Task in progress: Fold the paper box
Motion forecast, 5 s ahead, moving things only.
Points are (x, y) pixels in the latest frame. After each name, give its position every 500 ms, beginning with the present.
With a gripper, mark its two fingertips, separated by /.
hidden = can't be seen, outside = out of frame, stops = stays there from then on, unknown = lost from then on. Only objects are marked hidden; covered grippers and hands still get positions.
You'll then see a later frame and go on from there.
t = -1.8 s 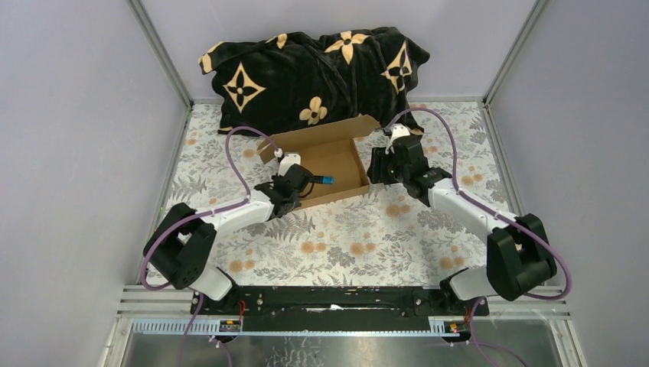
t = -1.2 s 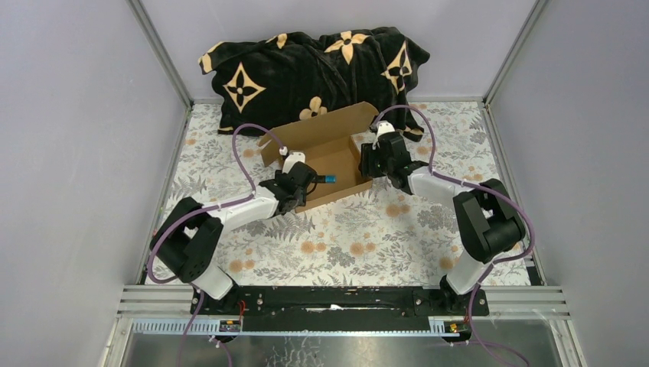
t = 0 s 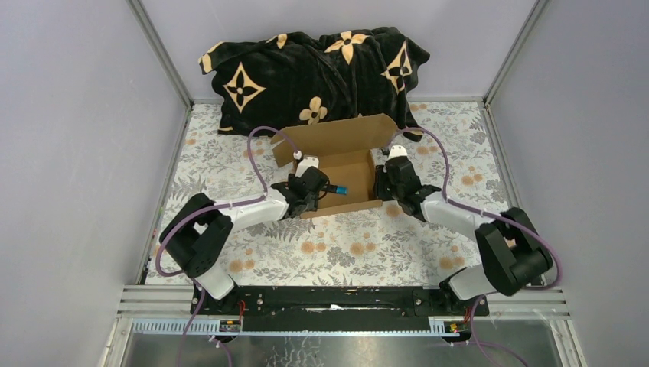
brown cardboard box: (336, 168) (342, 177) (343, 182) (343, 186) (345, 188) (345, 184) (343, 178) (342, 176) (340, 174) (338, 173) (335, 170)
robot's left gripper: (297, 199)/(310, 201) (300, 200)/(318, 202) (292, 188)/(320, 189) (274, 174)/(303, 174) (268, 171)/(297, 174) (261, 166)/(289, 169) (261, 154)/(288, 157) (264, 152)/(289, 155) (268, 152)/(286, 155) stops
robot's right gripper: (374, 188)/(381, 187) (382, 192)/(395, 191) (385, 172)/(407, 169) (390, 172)/(415, 162) (396, 171)/(416, 163) (395, 158)/(415, 149) (393, 150)/(407, 143) (392, 144)/(403, 138) (392, 143)/(402, 138) (393, 142)/(399, 138) (391, 138)/(397, 135)

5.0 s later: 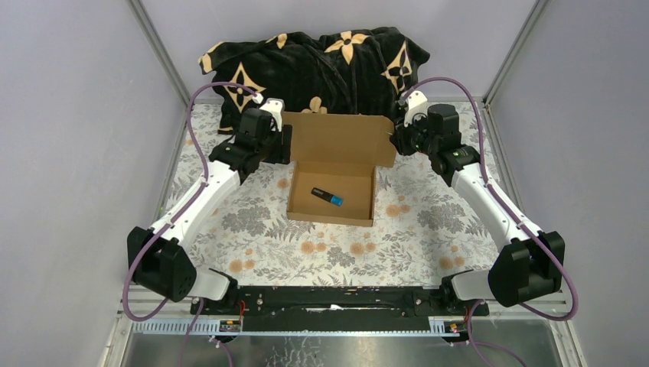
robot's left gripper: (268, 148)/(287, 151) (251, 142)/(274, 144) (257, 137)/(277, 141) (266, 136)/(281, 140) (271, 132)/(279, 134) (275, 132)/(279, 133) (275, 132)/(278, 133) (277, 133)/(279, 133) (283, 135)/(283, 135) (284, 137)/(284, 137) (288, 140)/(288, 140)
robot's right gripper: (391, 138)/(397, 135) (391, 138)/(396, 135) (391, 139)/(396, 136) (391, 140)/(396, 138) (390, 141)/(395, 139) (388, 140)/(394, 136) (385, 138)/(391, 135) (382, 137)/(384, 136) (377, 140)/(378, 139) stops

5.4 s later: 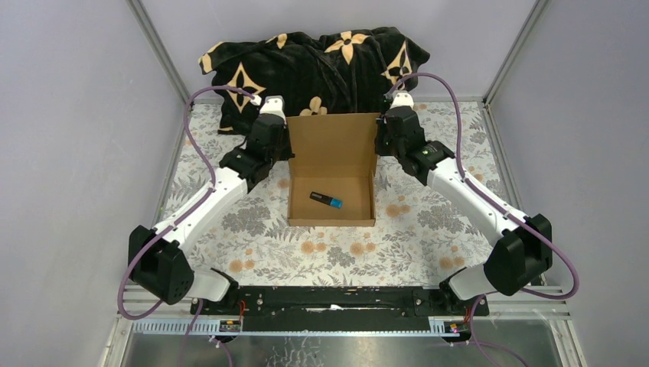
brown cardboard box: (332, 169) (332, 171) (331, 173) (330, 179) (329, 186) (329, 193) (330, 195) stops
robot's left gripper: (289, 144)/(289, 144) (289, 145)/(289, 145) (288, 150)/(288, 150) (288, 160)/(288, 160) (289, 183)/(289, 183) (289, 199)/(290, 199) (285, 208)/(293, 208) (282, 212)/(292, 211) (282, 221)/(291, 219) (282, 221)/(291, 220) (277, 227)/(287, 224)
robot's right gripper: (376, 140)/(376, 140) (374, 142)/(375, 142) (373, 146)/(373, 146) (373, 157)/(373, 157) (372, 183)/(373, 183) (372, 197)/(372, 197) (372, 212)/(379, 211) (375, 223)/(384, 223) (387, 228)/(396, 228) (389, 197)/(403, 197) (335, 196)/(348, 193)

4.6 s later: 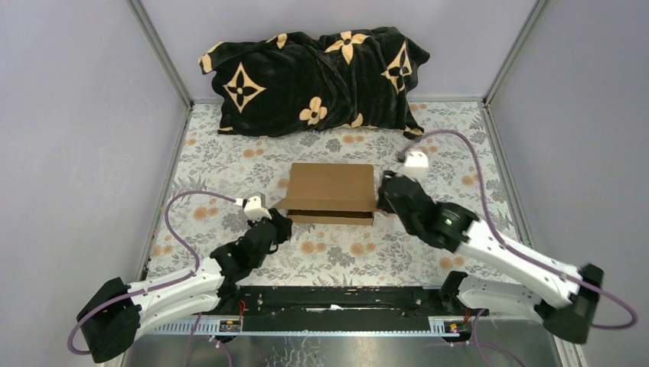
robot's left gripper: (282, 221)/(291, 220) (277, 228)/(286, 225) (272, 225)/(280, 222) (285, 214)/(296, 212) (296, 205)/(307, 203) (268, 192)/(284, 186) (258, 205)/(281, 195) (266, 202)/(288, 194) (271, 197)/(292, 191) (282, 197)/(302, 193) (286, 197)/(305, 194)
robot's right gripper: (380, 189)/(393, 189) (335, 200)/(348, 197) (333, 207)/(345, 204) (346, 207)/(363, 203) (355, 215)/(369, 211) (377, 195)/(400, 195) (382, 200)/(407, 202) (374, 197)/(392, 202) (370, 197)/(385, 203) (365, 197)/(378, 203) (363, 196)/(375, 203)

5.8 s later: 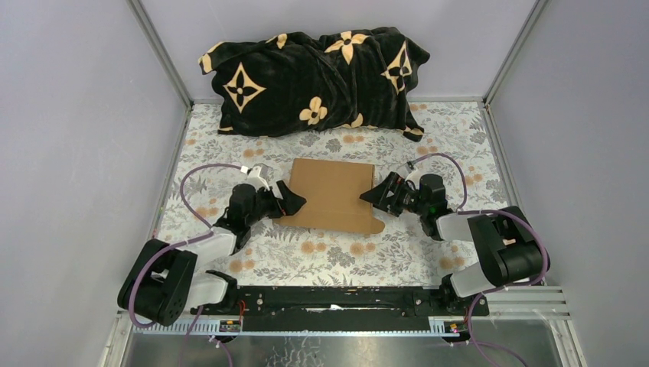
robot's left gripper: (287, 200)/(305, 198) (285, 203)/(303, 201) (284, 201)/(302, 199) (284, 200)/(302, 198) (284, 197)/(301, 194) (283, 188)/(300, 186) (282, 189)/(300, 184) (281, 188)/(300, 180) (282, 189)/(302, 178) (281, 190)/(302, 177) (282, 196)/(303, 183)
robot's right gripper: (361, 195)/(373, 203) (358, 189)/(370, 196) (359, 188)/(371, 194) (360, 187)/(372, 193) (361, 187)/(373, 192) (362, 182)/(374, 187) (362, 177)/(374, 185) (362, 178)/(374, 190) (362, 175)/(375, 190) (359, 172)/(372, 189) (357, 164)/(370, 182)

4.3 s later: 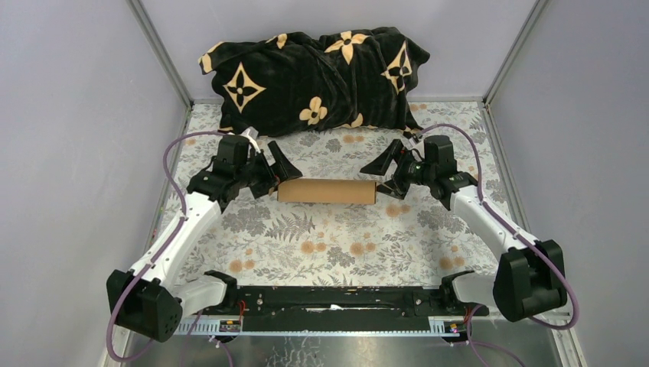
brown cardboard box: (327, 191) (326, 190) (326, 187) (326, 185) (326, 187) (326, 186) (327, 184) (328, 181) (328, 179) (325, 178) (321, 176)
robot's left gripper: (282, 186)/(302, 174) (282, 194)/(303, 181) (282, 196)/(303, 182) (280, 186)/(301, 170) (280, 189)/(301, 172) (280, 184)/(300, 165) (282, 177)/(301, 158) (281, 172)/(298, 154) (283, 168)/(299, 149) (281, 168)/(295, 149) (268, 166)/(280, 145)
robot's right gripper: (361, 170)/(374, 187) (358, 168)/(370, 187) (357, 154)/(369, 173) (359, 156)/(370, 177) (360, 159)/(371, 180) (361, 158)/(371, 181) (363, 158)/(373, 181) (362, 158)/(373, 180) (365, 159)/(375, 181) (369, 152)/(378, 175) (375, 150)/(383, 173)

